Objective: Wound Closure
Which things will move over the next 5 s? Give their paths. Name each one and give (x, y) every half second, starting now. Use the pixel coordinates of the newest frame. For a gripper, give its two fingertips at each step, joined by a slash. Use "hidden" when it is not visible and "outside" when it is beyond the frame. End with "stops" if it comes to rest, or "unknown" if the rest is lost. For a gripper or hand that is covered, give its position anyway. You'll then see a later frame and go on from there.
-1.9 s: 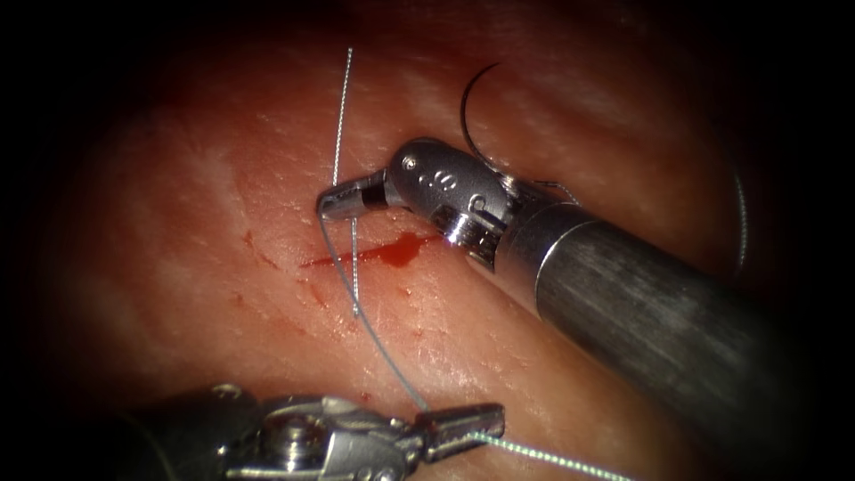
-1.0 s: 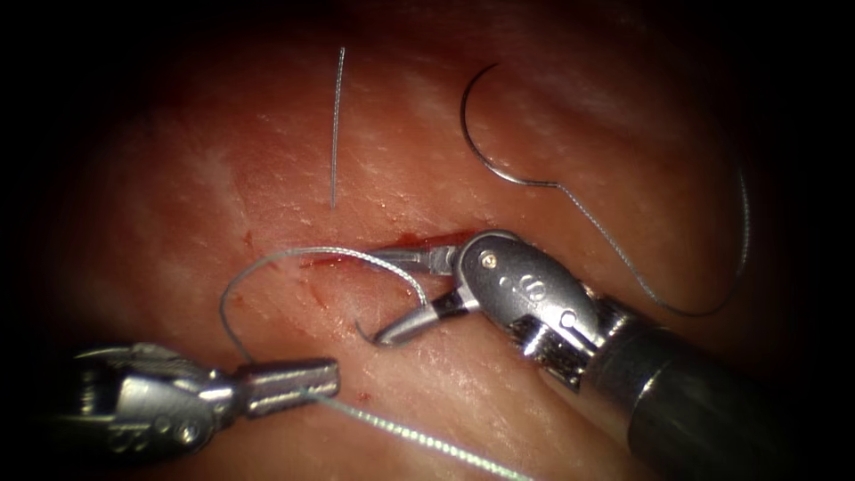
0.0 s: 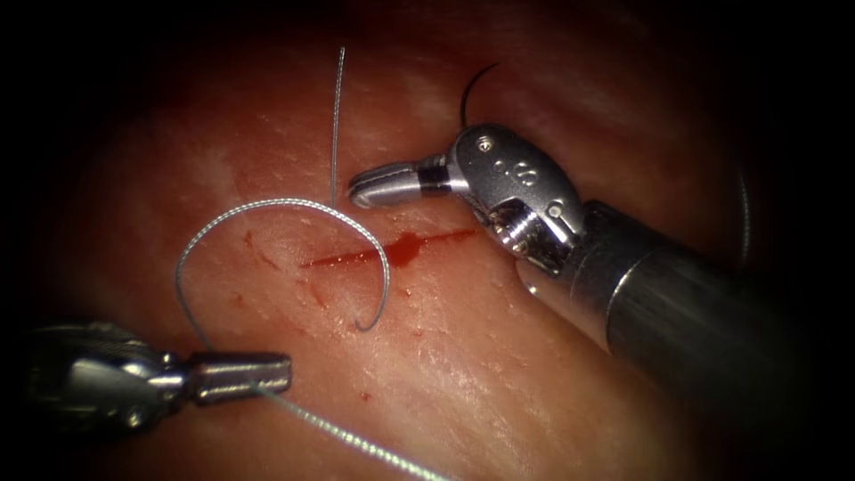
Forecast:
blue-green suture thread: (386, 278) (398, 278) (400, 276) (390, 270) (362, 269) (361, 271) (385, 361) (398, 286) (388, 288) (385, 285) (391, 281)
left gripper: (289, 361)/(289, 381) (327, 328)/(327, 349) (378, 330)/(378, 349) (429, 360)/(428, 378) (447, 408)/(445, 427) (398, 406)/(397, 426) (375, 319)/(374, 339) (365, 200)/(363, 220) (352, 185)/(352, 204) (329, 182)/(329, 198) (305, 210)/(305, 226)
right gripper: (350, 187)/(354, 199) (313, 245)/(316, 257) (288, 242)/(291, 255) (266, 231)/(269, 244) (258, 211)/(265, 261) (279, 246)/(295, 321) (291, 299)/(314, 373) (275, 325)/(302, 405) (279, 288)/(300, 373) (290, 238)/(303, 322) (307, 203)/(314, 283)

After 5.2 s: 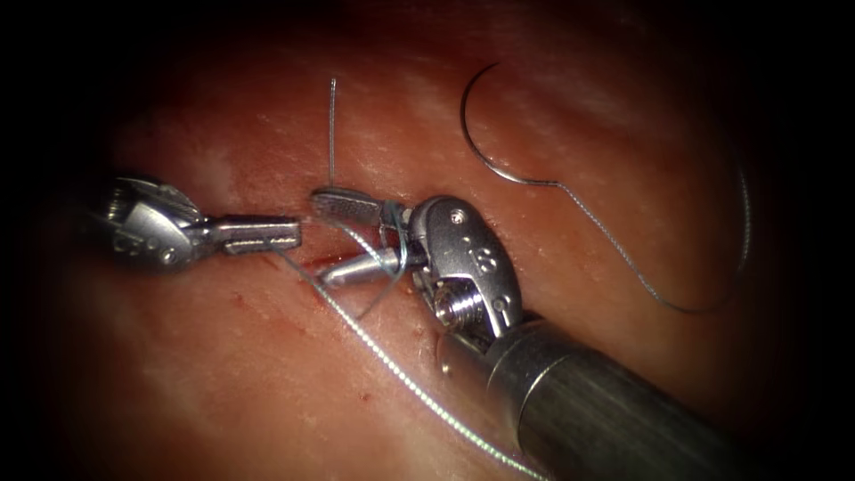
blue-green suture thread: (394, 281) (395, 281) (388, 285) (390, 285) (393, 285) (394, 283) (395, 281) (394, 278) (390, 279) (382, 277) (376, 274)
left gripper: (299, 224)/(299, 242) (303, 218)/(303, 235) (305, 163)/(307, 180) (314, 150)/(315, 167) (307, 170)/(307, 187) (295, 196)/(295, 212) (283, 222)/(283, 238) (279, 242)/(279, 257) (306, 266)/(306, 282) (346, 288)/(344, 304) (343, 290)/(342, 306)
right gripper: (313, 198)/(318, 278) (314, 195)/(321, 277) (305, 234)/(317, 311) (301, 247)/(314, 323) (305, 230)/(317, 304) (307, 209)/(321, 283) (309, 188)/(324, 262) (310, 181)/(325, 254) (306, 180)/(321, 254) (313, 173)/(315, 243) (328, 159)/(314, 210)

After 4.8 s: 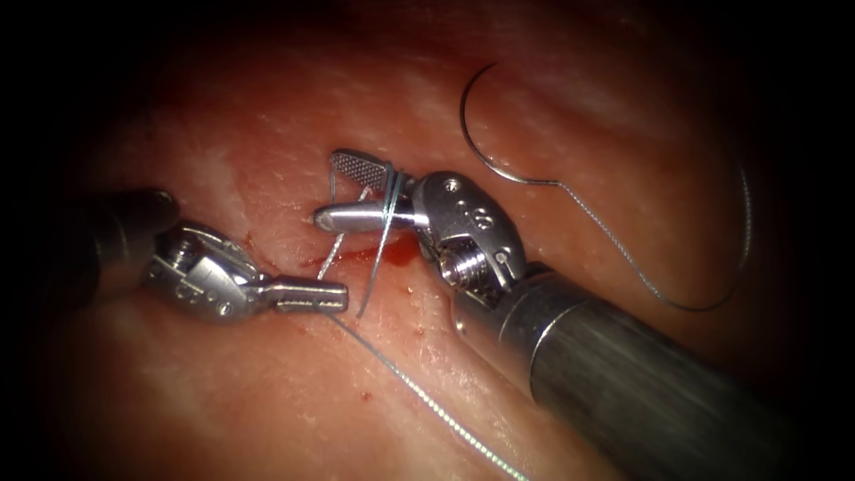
blue-green suture thread: (377, 273) (375, 276) (372, 279) (379, 289) (373, 281) (380, 249) (395, 223) (391, 220) (397, 226) stops
left gripper: (347, 291)/(346, 307) (337, 288)/(335, 304) (326, 285)/(325, 301) (291, 235)/(289, 251) (280, 123)/(278, 138) outside outside outside outside outside outside
right gripper: (331, 158)/(315, 218) (322, 161)/(311, 199) (312, 164)/(306, 181) (309, 199)/(305, 207) (317, 256)/(313, 266) (335, 294)/(329, 306) (352, 320)/(347, 332) (348, 339)/(342, 351) (356, 369)/(351, 381) (358, 380)/(353, 392) (357, 380)/(352, 392)

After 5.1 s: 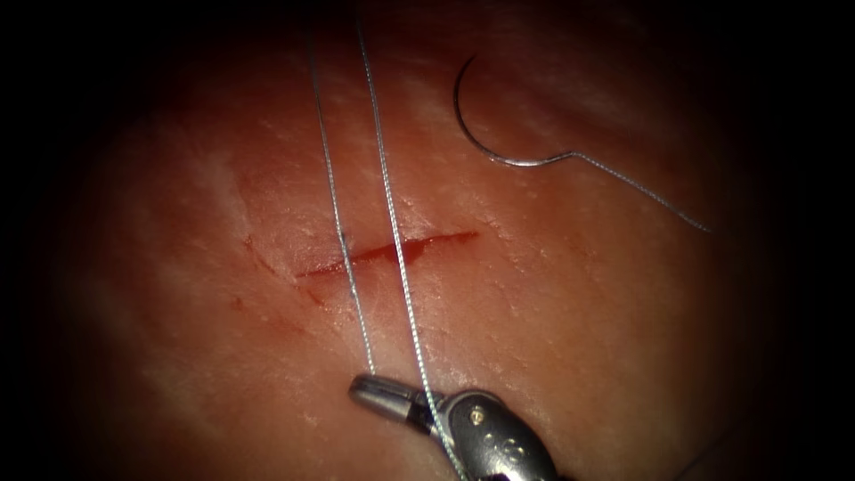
blue-green suture thread: (395, 227) (392, 228) (389, 230) (375, 238) (381, 238) (360, 256) (339, 274) (345, 274) (345, 271) (345, 270) (349, 277)
left gripper: outside outside outside outside outside outside (208, 112)/(208, 130) (266, 194)/(265, 212) (303, 253)/(302, 271) (343, 276)/(341, 293) (336, 266)/(334, 282)
right gripper: (357, 379)/(351, 391) (353, 378)/(348, 390) (350, 377)/(345, 389) (354, 377)/(334, 456) (415, 382)/(409, 469) (417, 314)/(411, 396) (418, 246)/(413, 323) (286, 179)/(283, 249) (247, 143)/(247, 199) (236, 125)/(244, 173) (285, 138)/(297, 189)

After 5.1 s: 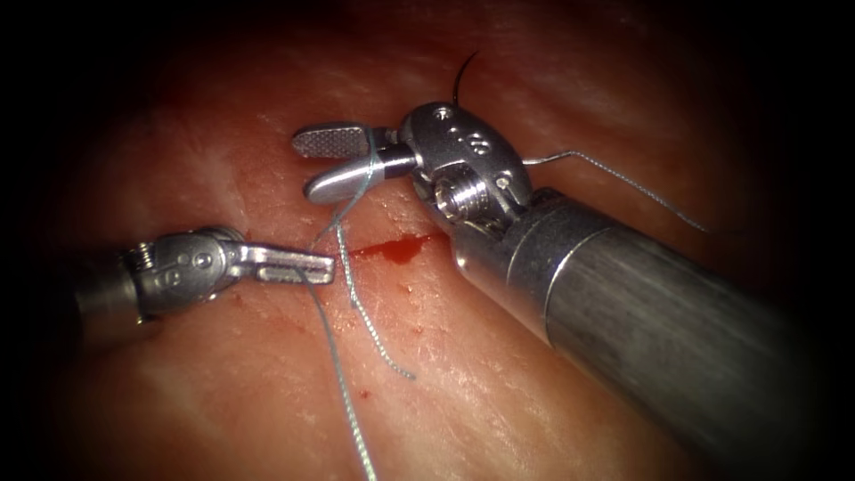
blue-green suture thread: (350, 278) (354, 288) (368, 294) (374, 294) (374, 296) (369, 307) (364, 305) (353, 294) (341, 283) (341, 286) (345, 293)
left gripper: (334, 263)/(331, 279) (334, 242)/(331, 257) (330, 233)/(330, 248) (333, 235)/(330, 250) (331, 236)/(329, 251) (330, 240)/(327, 255) (326, 249)/(324, 264) (323, 261)/(320, 276) (322, 315)/(318, 330) (330, 404)/(325, 420) (331, 441)/(327, 457)
right gripper: (294, 140)/(306, 192) (330, 190)/(354, 259) (334, 224)/(368, 307) (349, 252)/(399, 326) (365, 314)/(420, 355) (362, 363)/(417, 387) (357, 357)/(409, 375) (351, 354)/(361, 356) (338, 331)/(349, 335) (342, 302)/(353, 305) (340, 264)/(350, 268)

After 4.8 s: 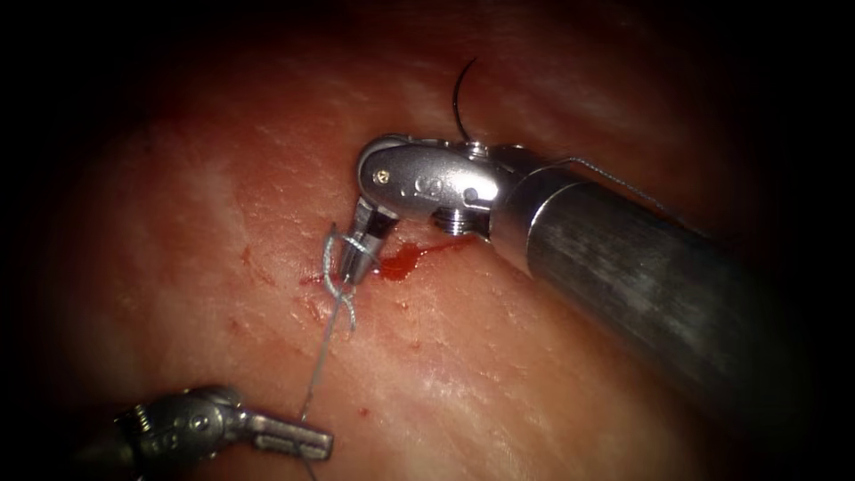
blue-green suture thread: (345, 291) (347, 296) (348, 305) (352, 307) (352, 298) (352, 295) (354, 301) stops
right gripper: (343, 279)/(354, 283) (333, 234)/(343, 239) (321, 201)/(331, 206) (316, 185)/(326, 191) (311, 153)/(322, 159) (310, 141)/(321, 147) (316, 150)/(326, 157) (321, 141)/(332, 148) (344, 175)/(366, 203) (371, 220)/(408, 274) (393, 257)/(441, 331)

